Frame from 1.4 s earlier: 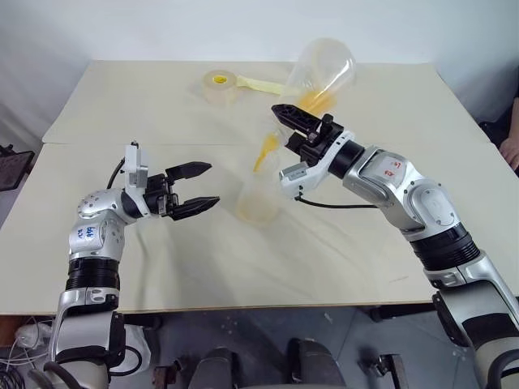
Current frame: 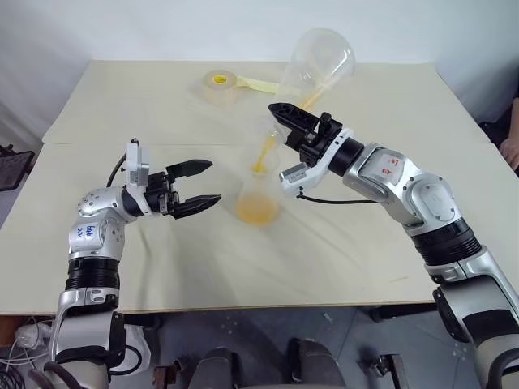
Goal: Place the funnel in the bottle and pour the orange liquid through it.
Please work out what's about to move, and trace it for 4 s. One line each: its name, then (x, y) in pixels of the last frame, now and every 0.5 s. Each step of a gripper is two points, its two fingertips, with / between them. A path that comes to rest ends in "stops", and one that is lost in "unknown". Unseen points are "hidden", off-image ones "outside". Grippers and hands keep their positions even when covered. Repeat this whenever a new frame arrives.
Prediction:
large clear plastic flask: (311, 83) (310, 81) (308, 79) (316, 79) (355, 91) (376, 160) (378, 173) (378, 173) (387, 178)
left gripper: (212, 163)/(221, 196) (213, 163)/(221, 196) (213, 163)/(221, 196) (215, 160)/(224, 193) (217, 162)/(226, 194) (216, 168)/(224, 199) (213, 168)/(224, 194) (208, 175)/(219, 203) (193, 195)/(197, 229)
right gripper: (268, 106)/(274, 126) (267, 107)/(273, 126) (265, 109)/(272, 128) (274, 99)/(281, 118) (332, 95)/(369, 71) (367, 130)/(401, 127) (371, 143)/(415, 136) (376, 113)/(417, 98) (340, 243)/(354, 205)

